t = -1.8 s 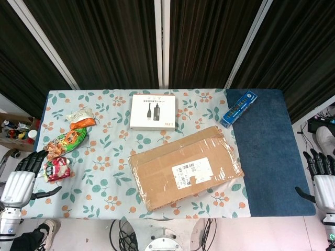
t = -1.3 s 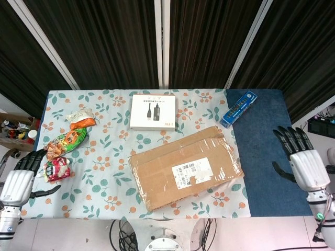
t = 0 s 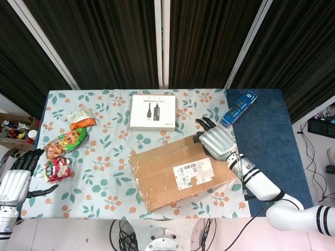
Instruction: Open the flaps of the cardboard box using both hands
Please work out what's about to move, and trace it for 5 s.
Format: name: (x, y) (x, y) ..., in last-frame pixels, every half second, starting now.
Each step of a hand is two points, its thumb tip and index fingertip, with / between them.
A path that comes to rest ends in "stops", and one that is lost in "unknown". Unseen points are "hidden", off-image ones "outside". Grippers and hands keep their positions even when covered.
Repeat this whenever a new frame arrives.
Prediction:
brown cardboard box: (185, 168) (185, 168) (185, 169) (190, 179) (186, 175) (185, 172) (185, 172) (184, 172) (183, 167) (180, 158) (181, 159)
left robot hand: (58, 185)/(44, 150) (60, 186)/(47, 150) (63, 186)/(51, 151) (64, 187)/(51, 151) (63, 188)/(51, 152) (63, 188)/(50, 152) (59, 187)/(46, 152) (57, 187)/(43, 152) (55, 186)/(40, 151) (55, 185)/(40, 149) (70, 181)/(62, 142)
right robot hand: (204, 149)/(195, 141) (215, 154)/(205, 146) (236, 175)/(223, 165) (255, 196)/(237, 183) (246, 183)/(229, 159) (225, 181)/(205, 150) (215, 179)/(197, 147) (209, 171)/(188, 138) (201, 137)/(185, 108) (206, 108)/(197, 80) (248, 119)/(244, 89)

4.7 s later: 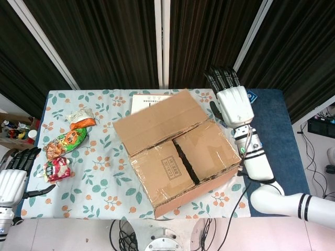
brown cardboard box: (179, 154) (182, 163) (182, 163) (182, 163) (182, 163) (182, 163) (179, 163) stops
left robot hand: (55, 185)/(41, 149) (80, 178)/(76, 138) (130, 170)/(143, 135) (170, 180)/(190, 149) (180, 184)/(187, 159) (183, 192)/(189, 167) (183, 193)/(187, 168) (172, 189)/(172, 159) (147, 180)/(141, 160) (110, 172)/(110, 159) (72, 168)/(70, 152)
right robot hand: (211, 102)/(205, 73) (273, 130)/(271, 100) outside outside outside outside outside outside outside (325, 165)/(329, 141) (292, 165)/(288, 140)

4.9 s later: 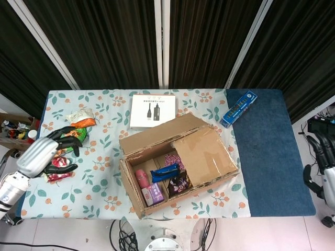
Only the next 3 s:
left robot hand: (77, 166)/(78, 156) (52, 176)/(38, 139) (50, 177)/(35, 141) (50, 177)/(35, 140) (50, 178)/(35, 140) (53, 177)/(39, 139) (60, 176)/(47, 138)
right robot hand: (307, 165)/(307, 136) (231, 162)/(213, 152) (169, 170)/(165, 163) (175, 169)/(172, 162) (182, 168)/(178, 159) (193, 153)/(193, 145) (228, 149)/(223, 147)

